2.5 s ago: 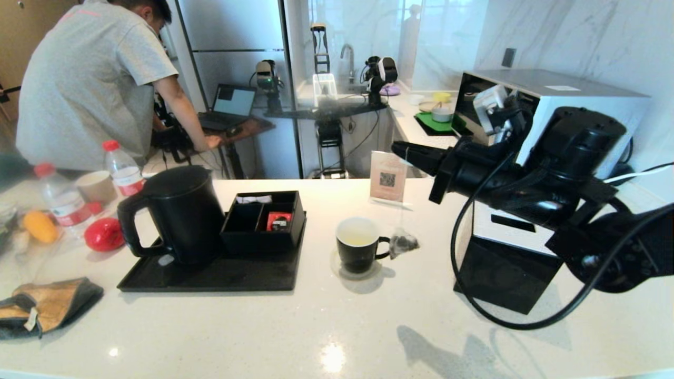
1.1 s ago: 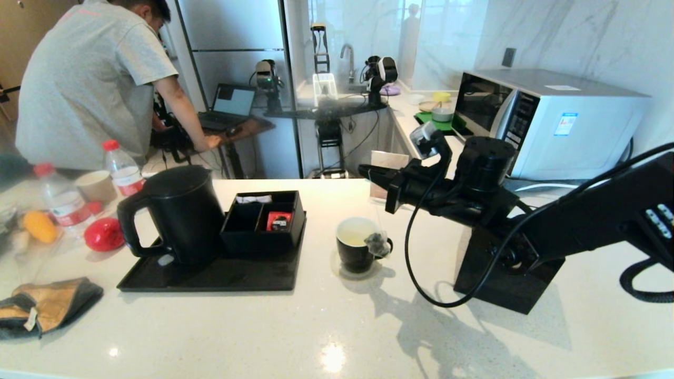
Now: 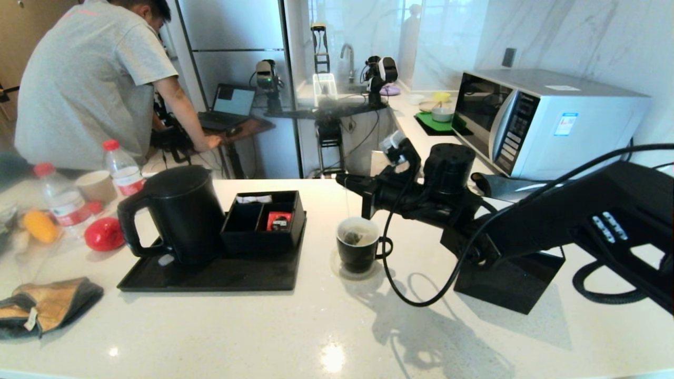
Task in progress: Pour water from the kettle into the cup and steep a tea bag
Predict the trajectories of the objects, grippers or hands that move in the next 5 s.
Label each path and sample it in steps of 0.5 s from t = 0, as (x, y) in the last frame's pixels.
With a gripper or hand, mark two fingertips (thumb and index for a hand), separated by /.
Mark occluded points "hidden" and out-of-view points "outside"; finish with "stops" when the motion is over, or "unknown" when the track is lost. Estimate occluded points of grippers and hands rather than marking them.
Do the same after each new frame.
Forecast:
tea bag: (354, 238) hidden (354, 236) (347, 227) (356, 237) (358, 240) (356, 233) (353, 223) (350, 213) (345, 217) (350, 233)
person's right hand: (211, 138)/(222, 140) (211, 138)/(222, 140) (211, 138)/(222, 140) (211, 138)/(222, 140) (211, 138)/(222, 140) (211, 138)/(222, 140) (214, 134)/(225, 135) (218, 129)/(229, 127) (223, 124)/(233, 120) (232, 126)/(242, 125) (231, 127)/(241, 125)
robot's right gripper: (336, 171)/(337, 170) (326, 201)/(327, 200) (330, 162)/(330, 162) (342, 147)/(342, 146) (344, 168)/(345, 168) (344, 192)/(345, 191) (342, 172)/(342, 171) (339, 134)/(340, 133) (339, 118)/(340, 118) (341, 135)/(342, 135) (347, 161)/(348, 160)

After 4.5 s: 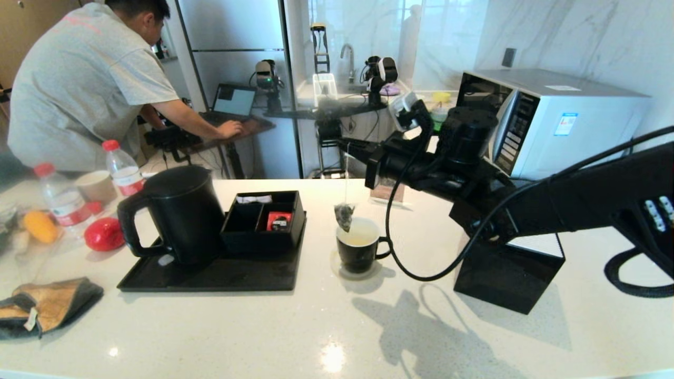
tea bag: (344, 216) (350, 233) (352, 238) (353, 239) (355, 240) (356, 241) (356, 241) (356, 241) (354, 239) stops
robot's right gripper: (341, 134)/(341, 133) (347, 160)/(347, 159) (349, 173)/(350, 172) (347, 183)/(347, 182) (345, 192)/(345, 191) (342, 198)/(343, 197) (341, 203)/(342, 203) (342, 196)/(343, 195) (344, 186)/(345, 185) (346, 179)/(347, 178) (349, 172)/(349, 172)

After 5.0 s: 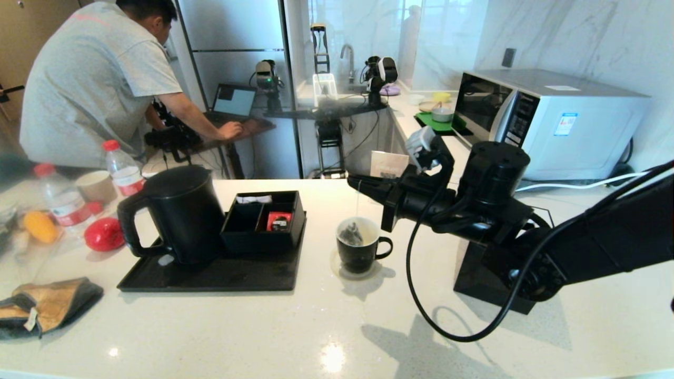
tea bag: (352, 235) (352, 235) (367, 250) (376, 258) (378, 260) (369, 244) (379, 252) (396, 231) (416, 221) (437, 212) (454, 201)
robot's right gripper: (349, 172)/(349, 172) (354, 173)/(354, 172) (358, 165)/(359, 165) (368, 164)/(369, 163) (371, 162)/(372, 161) (371, 163)/(372, 162) (380, 153)/(381, 152) (402, 134)/(402, 133) (432, 110)/(432, 110) (453, 97)/(454, 96) (466, 89)/(467, 89)

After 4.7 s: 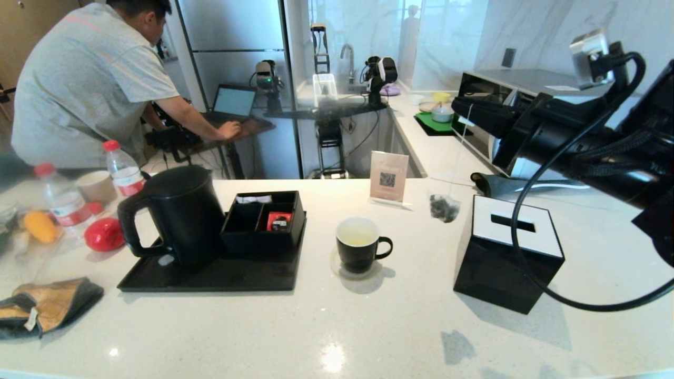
tea bag: (443, 208) (460, 198) (476, 187) (503, 213) (512, 221) (515, 225) (514, 215) (513, 215) (516, 218) (520, 222) (522, 223)
robot's right gripper: (459, 94)/(460, 93) (471, 86)/(472, 86) (501, 85)/(502, 84) (529, 93)/(529, 92) (537, 111)/(538, 111) (540, 125)/(541, 124) (542, 111)/(543, 110) (542, 117)/(543, 116) (548, 132)/(549, 131) (544, 145)/(544, 145) (530, 151)/(531, 151)

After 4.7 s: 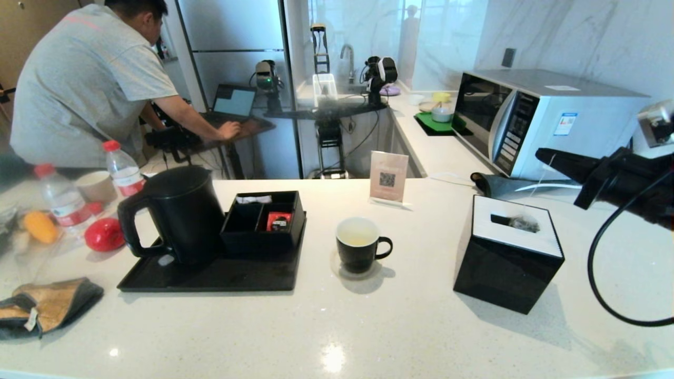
tea bag: (522, 223) (522, 223) (522, 223) (522, 223) (516, 220) (509, 218) hidden hidden hidden hidden hidden
person's right hand: (230, 127)/(240, 125) (230, 127)/(240, 125) (230, 127)/(240, 125) (230, 127)/(240, 125) (230, 127)/(240, 125) (231, 123)/(241, 121) (203, 109)/(212, 111) (197, 105)/(204, 108) stops
robot's right gripper: (540, 146)/(541, 146) (526, 158)/(526, 157) (515, 173)/(515, 172) (511, 179)/(512, 178) (512, 153)/(512, 152) (507, 152)/(508, 151) (508, 187)/(509, 187) (515, 192)/(516, 192) (526, 194)/(531, 191) (543, 197)/(568, 184) (549, 197)/(585, 178)

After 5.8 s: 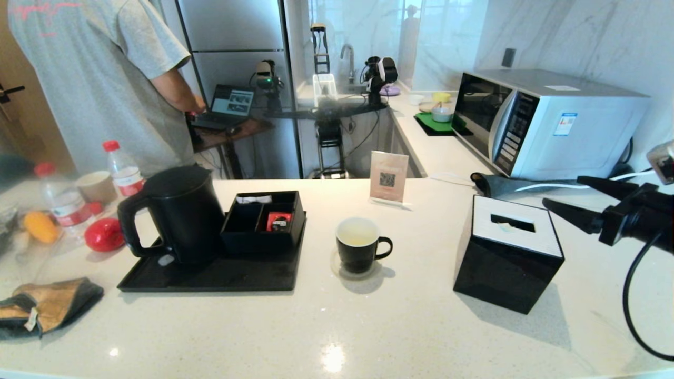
person's right hand: (199, 105)/(205, 107) (199, 105)/(205, 107) (198, 105)/(205, 107) (199, 106)/(205, 108) (192, 79)/(196, 78) (179, 35)/(180, 27) outside outside outside (208, 108)/(215, 110) (199, 107)/(206, 109)
robot's right gripper: (544, 194)/(582, 173) (553, 176)/(584, 162) (559, 170)/(560, 170) (535, 195)/(535, 195) (525, 211)/(525, 211) (519, 220)/(520, 220) (511, 223)/(512, 223) (509, 222)/(510, 223) (509, 218)/(510, 218) stops

